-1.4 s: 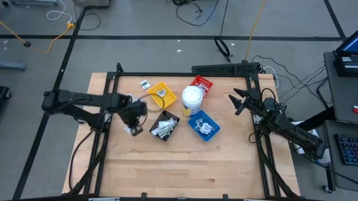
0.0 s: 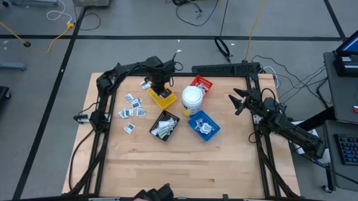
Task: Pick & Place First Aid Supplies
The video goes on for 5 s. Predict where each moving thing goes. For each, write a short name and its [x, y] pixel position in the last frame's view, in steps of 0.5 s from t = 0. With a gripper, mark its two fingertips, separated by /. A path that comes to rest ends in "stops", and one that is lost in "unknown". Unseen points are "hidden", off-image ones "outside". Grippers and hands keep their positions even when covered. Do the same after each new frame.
robot's left gripper: [158, 95]/[158, 95] [160, 95]/[161, 96] [157, 92]/[163, 97] [155, 87]/[163, 92] [150, 97]/[158, 102] [136, 113]/[143, 118] [128, 121]/[135, 126] [127, 125]/[134, 130] [128, 126]/[135, 132] [131, 129]/[131, 129] [130, 126]/[130, 126]

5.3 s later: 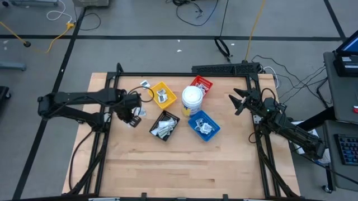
small white sachet: [129, 123] [138, 111] [149, 97] [156, 93] [161, 97] stops
robot's left gripper: [129, 121]/[129, 122] [136, 114]/[136, 114] [149, 96]/[149, 96] [156, 92]/[156, 92] [160, 95]/[161, 95] [158, 92]/[165, 96] [154, 89]/[160, 96] [155, 88]/[160, 96] [146, 86]/[150, 94] [135, 96]/[137, 105] [138, 106]/[141, 115]

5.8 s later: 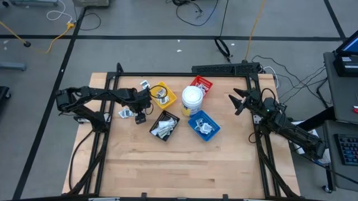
robot's left gripper: [141, 109]/[143, 117] [141, 112]/[142, 114] [134, 109]/[135, 109] [138, 104]/[139, 105] [157, 93]/[157, 94] [162, 95]/[162, 95] [162, 94]/[164, 97] [159, 91]/[164, 97] [152, 93]/[158, 98] [139, 103]/[145, 108] [126, 112]/[132, 117]

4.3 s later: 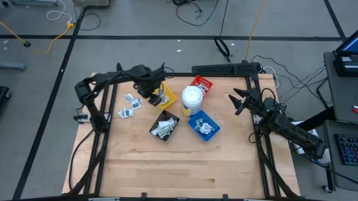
small white sachet: [129, 113] [129, 113] [129, 113] [128, 113] [128, 114] [137, 108] [147, 102] [156, 95] [162, 98] stops
robot's left gripper: [146, 99]/[151, 104] [129, 108]/[135, 113] [130, 113]/[135, 118] [131, 112]/[134, 115] [133, 115]/[133, 115] [130, 111]/[130, 111] [142, 106]/[142, 106] [158, 96]/[158, 96] [163, 96]/[163, 96] [164, 96]/[165, 98] [160, 92]/[165, 96]

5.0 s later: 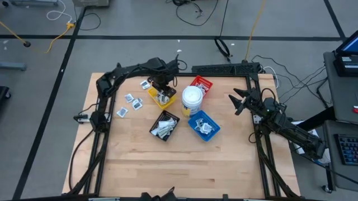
small white sachet: [122, 112] [122, 112] [122, 112] [122, 112] [122, 112] [122, 112] [122, 111] [122, 109] [115, 111] [123, 104] [139, 96]
robot's left gripper: [160, 92]/[165, 96] [153, 93]/[159, 97] [136, 102]/[141, 106] [121, 110]/[127, 112] [118, 112]/[125, 114] [122, 111]/[129, 113] [124, 113]/[126, 113] [125, 111]/[125, 111] [118, 111]/[118, 111] [125, 106]/[125, 107] [142, 97]/[142, 97]

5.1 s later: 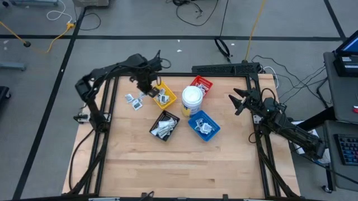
small white sachet: [142, 94] [153, 93] [159, 97] stops
robot's left gripper: [145, 95]/[145, 95] [157, 92]/[157, 92] [161, 96]/[162, 97] [159, 93]/[164, 98] [154, 88]/[159, 94] [142, 96]/[147, 102] [132, 102]/[137, 108] [136, 105]/[141, 112] [135, 112]/[136, 113] [137, 115]/[137, 115] [133, 110]/[133, 110]

